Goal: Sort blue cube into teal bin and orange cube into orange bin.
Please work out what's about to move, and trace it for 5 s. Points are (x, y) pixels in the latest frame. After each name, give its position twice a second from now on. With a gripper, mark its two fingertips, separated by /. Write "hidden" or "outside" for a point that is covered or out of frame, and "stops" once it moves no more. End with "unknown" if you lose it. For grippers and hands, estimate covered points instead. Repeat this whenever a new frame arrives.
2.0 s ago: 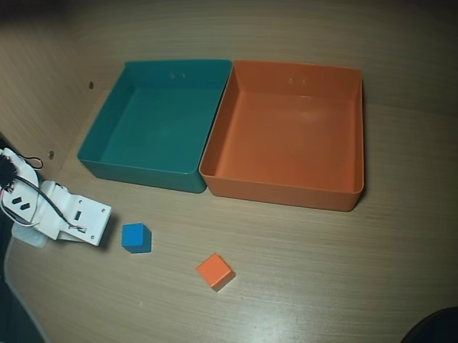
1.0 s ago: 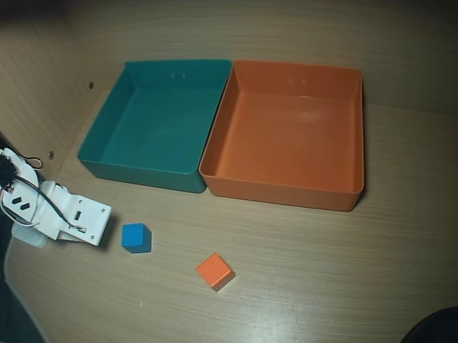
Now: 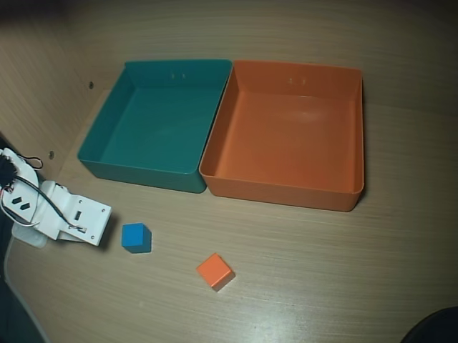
blue cube: (137, 238) (137, 238) (137, 238) (137, 238) (137, 238) (137, 238) hidden hidden (136, 244) (125, 215) (138, 129)
gripper: (90, 243)/(90, 243) (90, 243)/(90, 243) (90, 243)/(90, 243) (80, 236)/(87, 220) (102, 232)/(111, 201) (123, 247)/(127, 216) (135, 255)/(137, 226) (143, 261)/(146, 232) (143, 261)/(144, 245) (133, 236)/(137, 217) (152, 143)/(153, 127)

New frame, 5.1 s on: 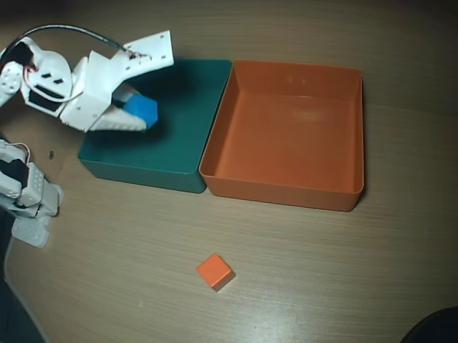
blue cube: (140, 112) (147, 121) (155, 127) (164, 136) (164, 136) hidden hidden hidden (164, 136) stops
gripper: (152, 126)/(152, 111) (157, 130)/(154, 119) (157, 129)/(153, 113) (158, 129)/(154, 109) (155, 154)/(155, 153) (166, 200)/(166, 199) (188, 259)/(188, 259) (199, 276)/(202, 273) (194, 289)/(233, 244) (193, 299)/(229, 263) (199, 287)/(232, 250)

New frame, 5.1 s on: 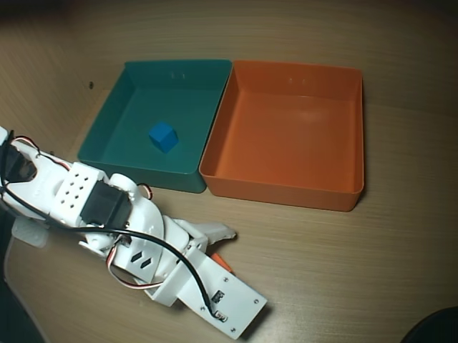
orange cube: (216, 272) (216, 272) (216, 272) (215, 274) (217, 275) (216, 215) (232, 115) (259, 94) (281, 128) (290, 143) (291, 144)
gripper: (199, 286)/(233, 250) (199, 286)/(236, 254) (209, 289)/(245, 256) (211, 292)/(244, 263) (213, 292)/(227, 280) (215, 248)/(229, 227) (237, 122)/(237, 104) (284, 108)/(280, 94) (285, 121)/(279, 103) (284, 122)/(273, 91) (283, 122)/(283, 121)

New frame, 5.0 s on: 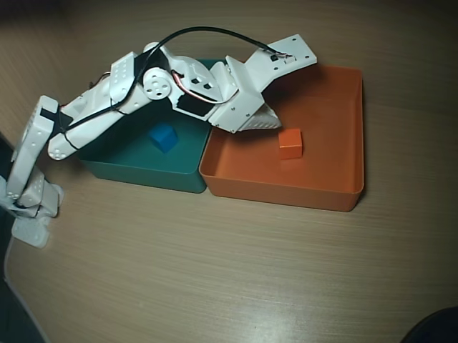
gripper: (283, 122)/(283, 121) (264, 121)/(264, 120) (125, 227)/(125, 226) (93, 242)/(94, 241) (105, 240)/(105, 239) (92, 238)/(92, 238) stops

